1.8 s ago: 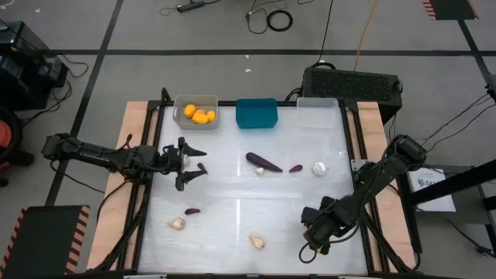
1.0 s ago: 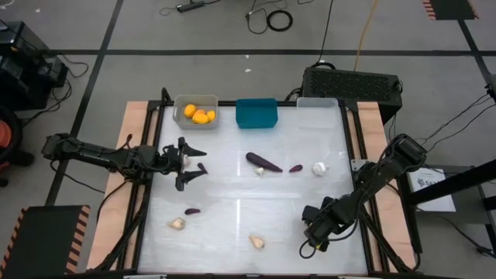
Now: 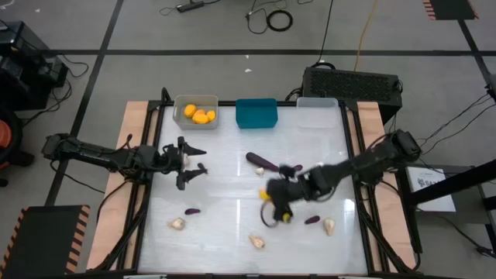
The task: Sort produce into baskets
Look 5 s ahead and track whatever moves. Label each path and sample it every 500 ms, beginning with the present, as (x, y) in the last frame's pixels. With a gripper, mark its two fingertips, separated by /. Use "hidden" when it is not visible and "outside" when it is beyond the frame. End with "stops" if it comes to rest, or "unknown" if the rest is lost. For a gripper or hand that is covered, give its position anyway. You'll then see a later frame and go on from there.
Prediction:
yellow lemon: (265, 195) (227, 135) (204, 102) (208, 106) stops
large purple eggplant: (263, 162) (263, 162) (263, 162) (263, 162) (263, 162) (263, 162) (263, 162) (263, 162) (265, 160) (261, 136) (257, 111)
robot's left gripper: (207, 152)/(208, 170) (198, 135)/(206, 149) (198, 135)/(206, 149) (197, 134)/(206, 149) (198, 135)/(206, 150) (205, 143)/(208, 159) stops
robot's right gripper: (267, 196)/(269, 189) (223, 133)/(226, 127) (203, 107)/(208, 101) (203, 107)/(212, 97) (261, 140)/(267, 127) (283, 169)/(288, 153) (274, 169)/(279, 155) (270, 174)/(275, 162) (273, 165)/(274, 162) (270, 142)/(272, 138) (265, 117)/(266, 113)

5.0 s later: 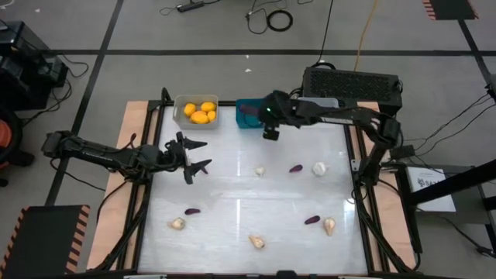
robot's left gripper: (208, 143)/(212, 160) (208, 143)/(212, 160) (208, 143)/(212, 160) (208, 145)/(212, 162) (208, 147)/(212, 162) (208, 146)/(212, 162) (208, 146)/(212, 162) (217, 158)/(218, 174) stops
robot's right gripper: (265, 117)/(266, 113) (268, 117)/(269, 112) (271, 116)/(274, 106) (290, 152)/(294, 143) (313, 203)/(316, 194) (312, 222)/(311, 211) (312, 223)/(311, 212) (312, 224)/(311, 210) (311, 223)/(310, 213) (310, 226)/(310, 225) (277, 197)/(276, 196)

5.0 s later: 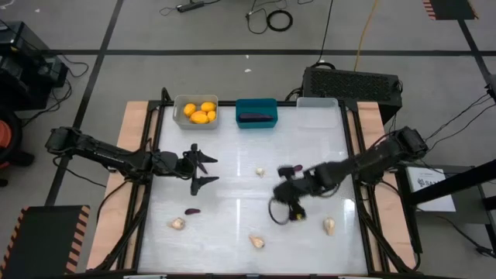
small purple eggplant: (202, 168) (202, 168) (202, 168) (202, 168) (202, 168) (202, 168) (204, 167) (213, 159) (221, 151) (228, 145) hidden
robot's left gripper: (218, 161)/(219, 178) (218, 161)/(219, 178) (218, 161)/(219, 178) (218, 161)/(219, 178) (218, 161)/(219, 178) (208, 139)/(216, 154) (187, 124)/(201, 135) (187, 124)/(201, 135) (187, 125)/(201, 135) (189, 126)/(202, 138) (193, 129)/(205, 141)
robot's right gripper: (277, 197)/(276, 196) (257, 113)/(258, 113) (259, 109)/(261, 105) (260, 113)/(263, 107) (251, 139)/(254, 133) (213, 167)/(216, 161) (204, 170)/(208, 165) (205, 174)/(208, 169) (209, 170)/(209, 170) (243, 139)/(243, 139) (260, 116)/(260, 115)

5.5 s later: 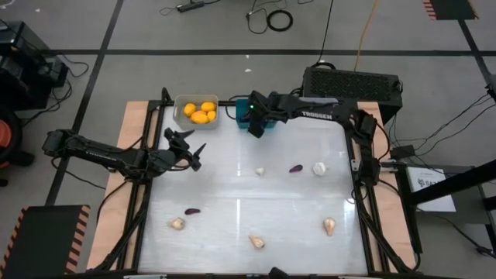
small purple eggplant: (192, 211) (192, 211) (192, 211) (192, 211) (192, 211) hidden hidden hidden hidden hidden (262, 119)
robot's left gripper: (195, 131)/(206, 143) (208, 148)/(213, 165) stops
robot's right gripper: (257, 120)/(261, 115) (235, 162)/(237, 157) (209, 213)/(207, 206) (194, 219)/(193, 205) (198, 211)/(198, 203) (204, 204)/(204, 203) (232, 169)/(232, 169) (252, 125)/(252, 125) (257, 110)/(258, 108) (263, 124)/(266, 119) (286, 156)/(287, 148)

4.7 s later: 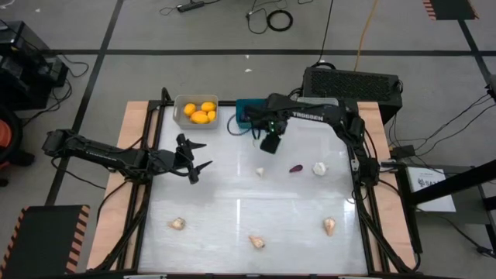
robot's right gripper: (276, 142)/(279, 135) (290, 166)/(291, 159) (297, 174)/(297, 167) (294, 172)/(293, 165) (287, 166)/(287, 166) (253, 129)/(253, 128) (260, 102)/(260, 101) (257, 111)/(259, 106) (252, 135)/(256, 130) (249, 161)/(257, 151) (254, 172)/(263, 160)

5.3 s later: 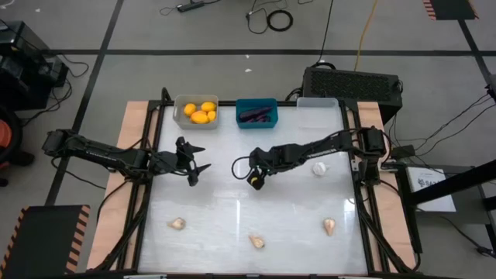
robot's left gripper: (205, 149)/(211, 164) (205, 149)/(211, 164) (205, 149)/(211, 164) (205, 149)/(211, 164) (205, 149)/(211, 164) (205, 149)/(211, 164) (205, 150)/(211, 165) (206, 151)/(211, 166) (204, 155)/(210, 169) (189, 145)/(200, 155) (180, 150)/(192, 160)
robot's right gripper: (252, 176)/(261, 165) (256, 175)/(264, 167) (258, 169)/(260, 165) (276, 144)/(279, 140) (302, 116)/(306, 112) (305, 111)/(310, 108) (314, 106)/(319, 103) (316, 114)/(325, 109) (300, 135)/(310, 128) (269, 169)/(276, 157) (264, 187)/(269, 173)

